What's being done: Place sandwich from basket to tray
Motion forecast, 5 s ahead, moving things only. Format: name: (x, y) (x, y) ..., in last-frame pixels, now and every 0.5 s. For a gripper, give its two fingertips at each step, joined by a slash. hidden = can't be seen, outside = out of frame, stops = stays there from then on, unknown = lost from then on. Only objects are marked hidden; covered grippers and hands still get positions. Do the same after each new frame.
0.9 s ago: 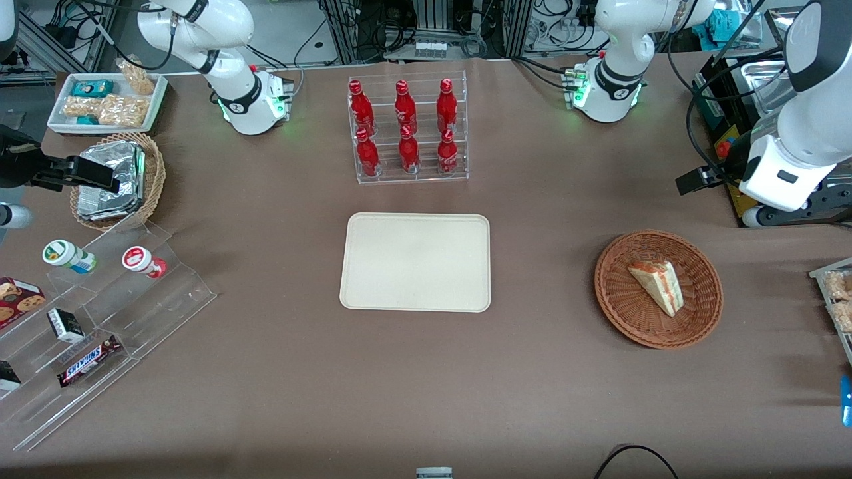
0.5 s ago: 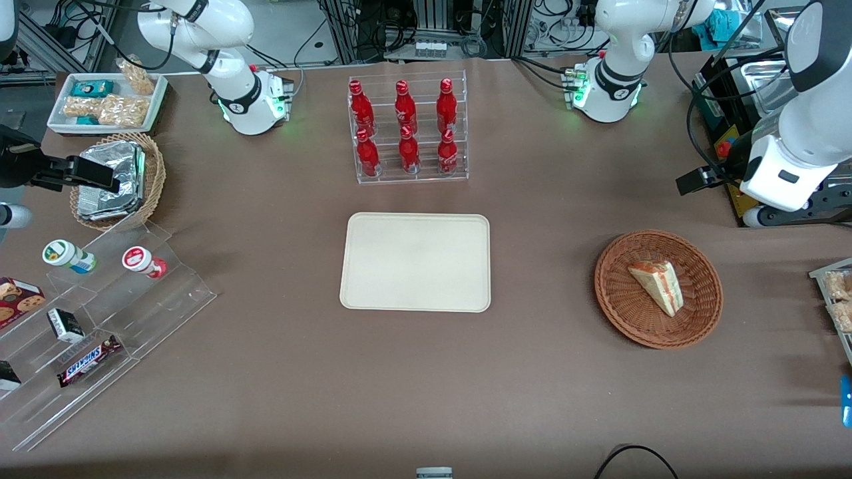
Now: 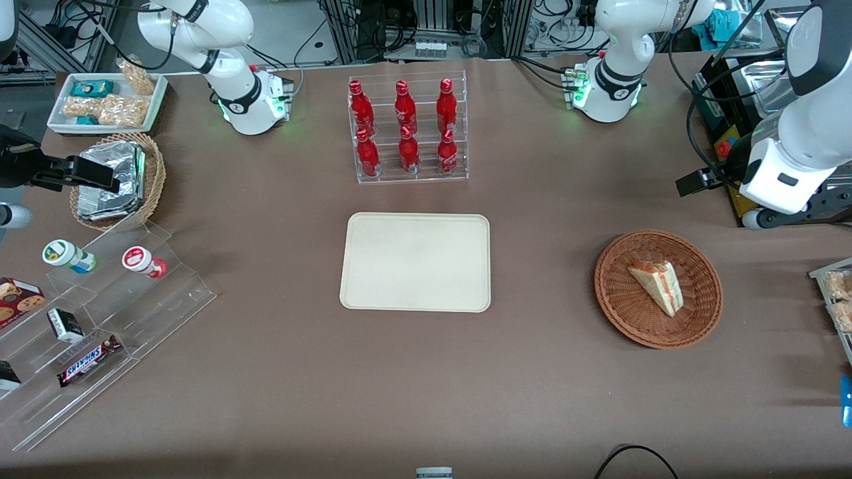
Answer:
triangular sandwich: (659, 286) (659, 286) (659, 286) (659, 286) (659, 286) (659, 286) (659, 286) (656, 280) (640, 267) (580, 256) (491, 252)
gripper: (683, 191)/(732, 175) (672, 206)/(718, 189) (668, 232)/(709, 214) (651, 256)/(686, 240) (646, 268)/(678, 252) (641, 277)/(671, 262) (647, 275)/(664, 266) (653, 273)/(660, 270) (638, 254)/(645, 251) (577, 231)/(584, 229) (485, 228)/(491, 226)

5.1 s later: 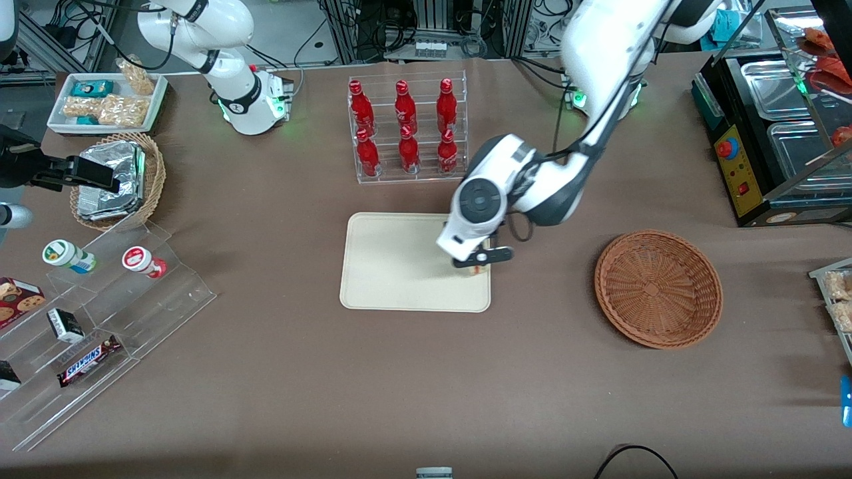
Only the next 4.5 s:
triangular sandwich: (470, 251) (435, 254) (419, 251) stops
gripper: (471, 230)/(478, 228) (429, 236)/(439, 235) (412, 233)/(429, 231) (403, 234)/(438, 230) (413, 232)/(449, 224) (495, 224)/(536, 208) (604, 212)/(650, 201) (666, 189)/(713, 178) (668, 193)/(717, 181) (674, 186)/(722, 172)

